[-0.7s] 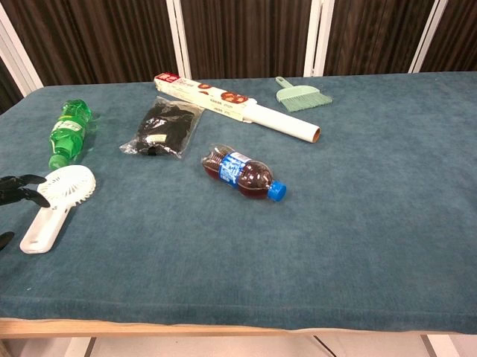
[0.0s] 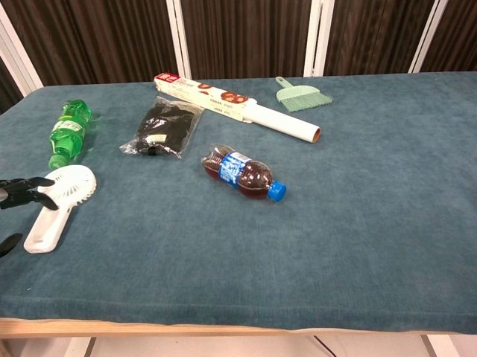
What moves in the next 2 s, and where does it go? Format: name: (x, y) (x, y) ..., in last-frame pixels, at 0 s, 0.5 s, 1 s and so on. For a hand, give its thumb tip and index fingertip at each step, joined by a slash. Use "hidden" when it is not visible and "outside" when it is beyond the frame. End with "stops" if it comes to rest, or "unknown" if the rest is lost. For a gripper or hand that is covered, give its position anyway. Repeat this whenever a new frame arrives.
black robot hand: (22, 235)/(57, 209) (22, 234)/(58, 208) (22, 230)/(59, 205) (17, 207)/(54, 182) (0, 186)/(37, 153)

